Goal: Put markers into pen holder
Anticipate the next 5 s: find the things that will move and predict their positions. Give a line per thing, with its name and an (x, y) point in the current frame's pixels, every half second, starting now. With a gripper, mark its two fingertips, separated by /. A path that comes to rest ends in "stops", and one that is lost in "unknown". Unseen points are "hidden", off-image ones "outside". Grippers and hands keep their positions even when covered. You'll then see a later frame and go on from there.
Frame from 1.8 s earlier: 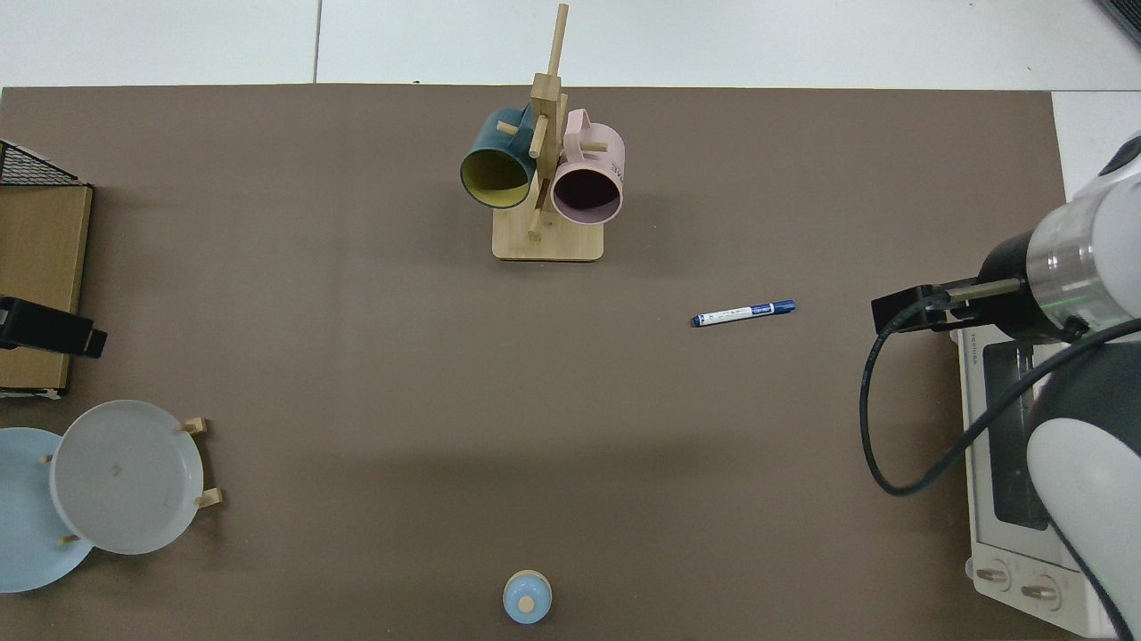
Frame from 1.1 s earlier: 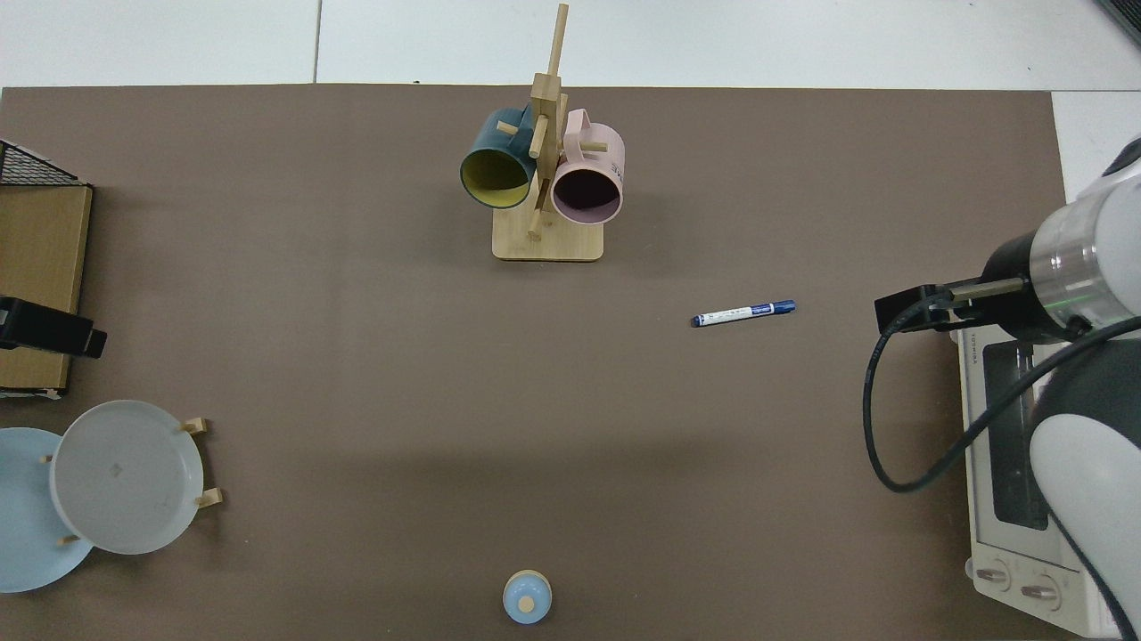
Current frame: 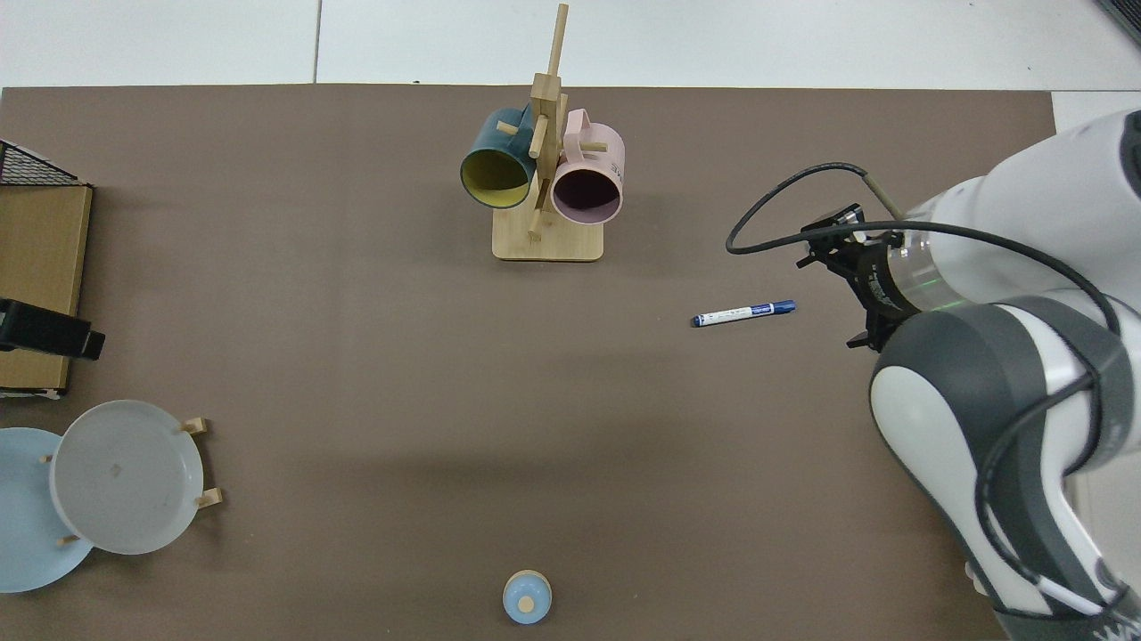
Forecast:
blue and white marker: (743, 313) (743, 313) (743, 313) (743, 313) (743, 313) (743, 313) (744, 315) (753, 322) (772, 350) (721, 398) (617, 427)
robot's left gripper: (91, 347)/outside (92, 354)/outside (92, 358)/outside (93, 359)/outside (93, 360)/outside (93, 364)/outside (92, 364)/outside (92, 364)/outside (99, 365)/(0, 347) (106, 365)/(12, 334) (168, 353)/(87, 300)
robot's right gripper: (853, 337)/(806, 266) (797, 323)/(775, 256) (768, 343)/(754, 282) (767, 348)/(747, 291) (777, 337)/(756, 283) (773, 333)/(756, 287) (766, 322)/(756, 297) (765, 321)/(760, 311) (794, 341)/(788, 329) (781, 391)/(775, 376) (643, 426)/(639, 410)

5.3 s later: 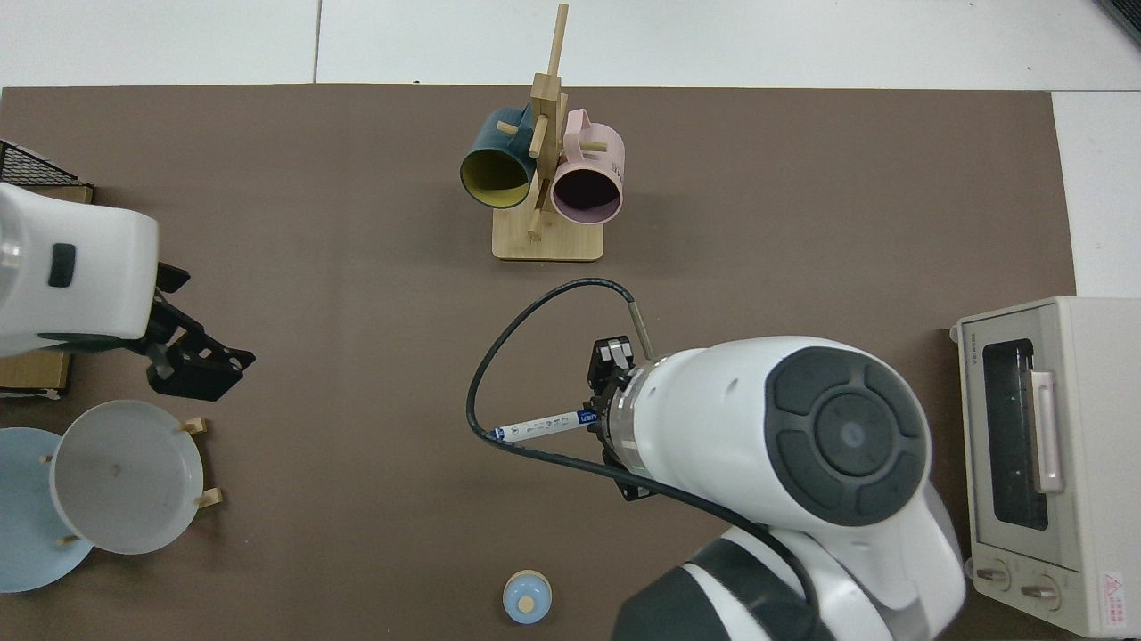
blue and white marker: (558, 424) (530, 385) (519, 363) (517, 363) (517, 363) (516, 361) (515, 358) (508, 344) (452, 297) (351, 289) (226, 277)
robot's left gripper: (242, 361)/(181, 286) (417, 413)/(379, 322) (451, 399)/(427, 311) (499, 391)/(479, 313) (526, 402)/(512, 338) (518, 378)/(512, 351) (515, 371)/(511, 354) (509, 359)/(503, 343) (429, 321)/(421, 306) (329, 316)/(320, 301) (184, 308)/(173, 291)
robot's right gripper: (601, 422)/(598, 406) (572, 379)/(569, 364) (564, 366)/(562, 351) (564, 368)/(562, 353) (564, 368)/(563, 352) (567, 366)/(565, 350) (566, 362)/(564, 347) (590, 361)/(582, 317) (736, 356)/(677, 289) (862, 350)/(771, 314) (919, 337)/(820, 327)

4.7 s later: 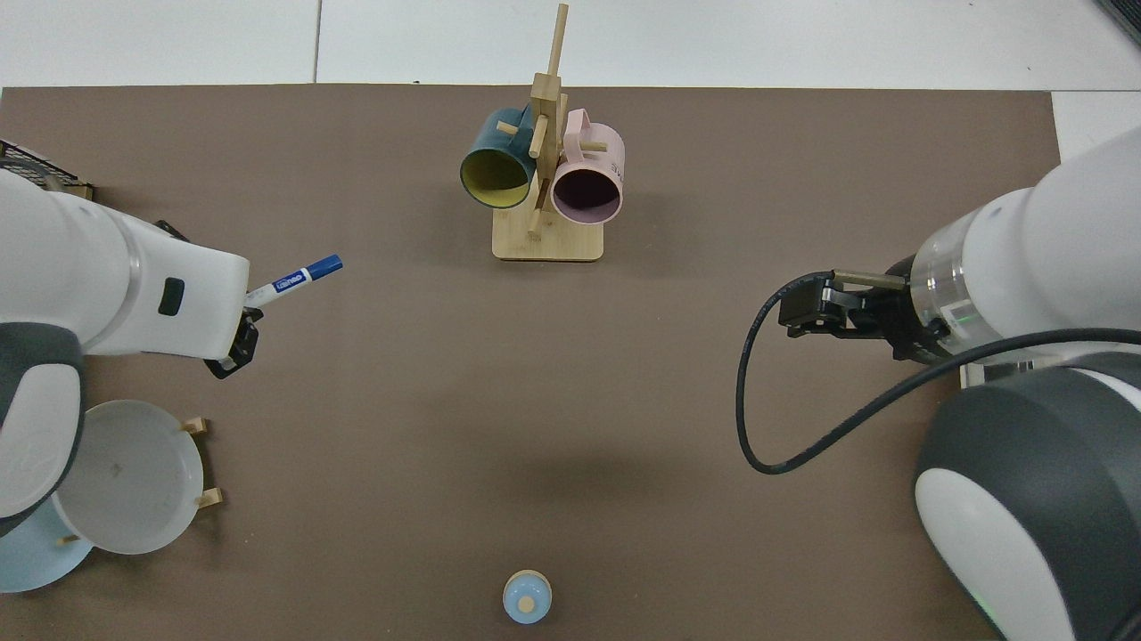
blue and white marker: (283, 285) (170, 268) (58, 261) hidden hidden hidden hidden hidden hidden hidden hidden
robot's left gripper: (249, 317)/(238, 301) (107, 299)/(95, 282) outside outside outside outside outside outside outside outside outside
robot's right gripper: (895, 348)/(797, 328) (951, 327)/(852, 322) (965, 322)/(865, 316) (975, 320)/(872, 311) stops

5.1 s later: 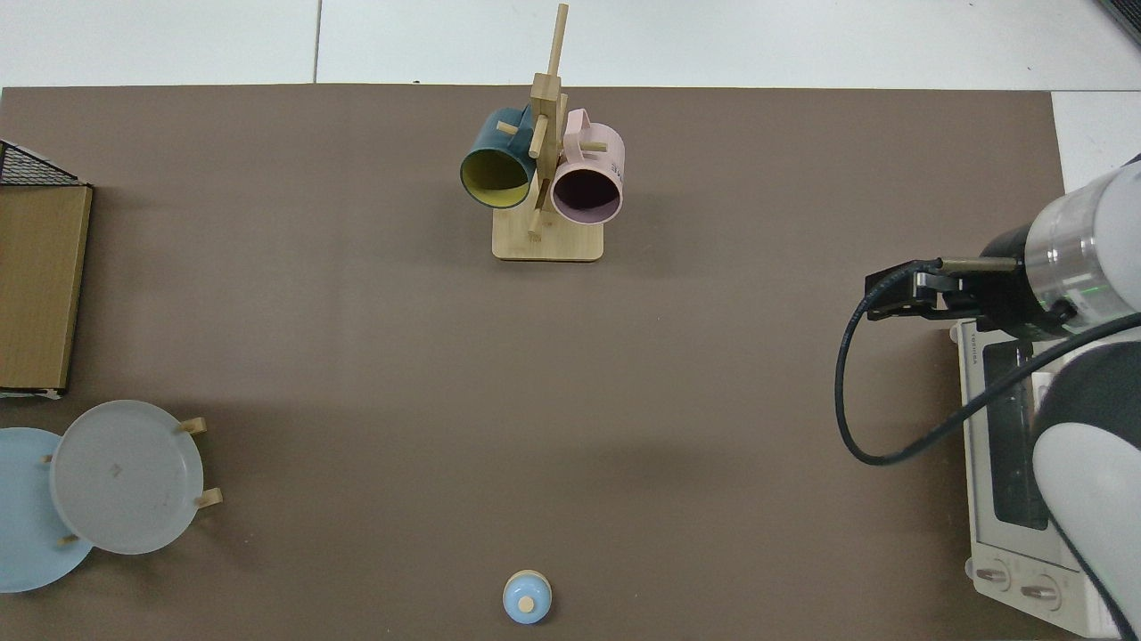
robot's left gripper: outside outside outside outside outside outside (56, 384)/outside (104, 379)/(5, 352) (120, 366)/(18, 342) (129, 344)/(25, 325) (132, 343)/(27, 324)

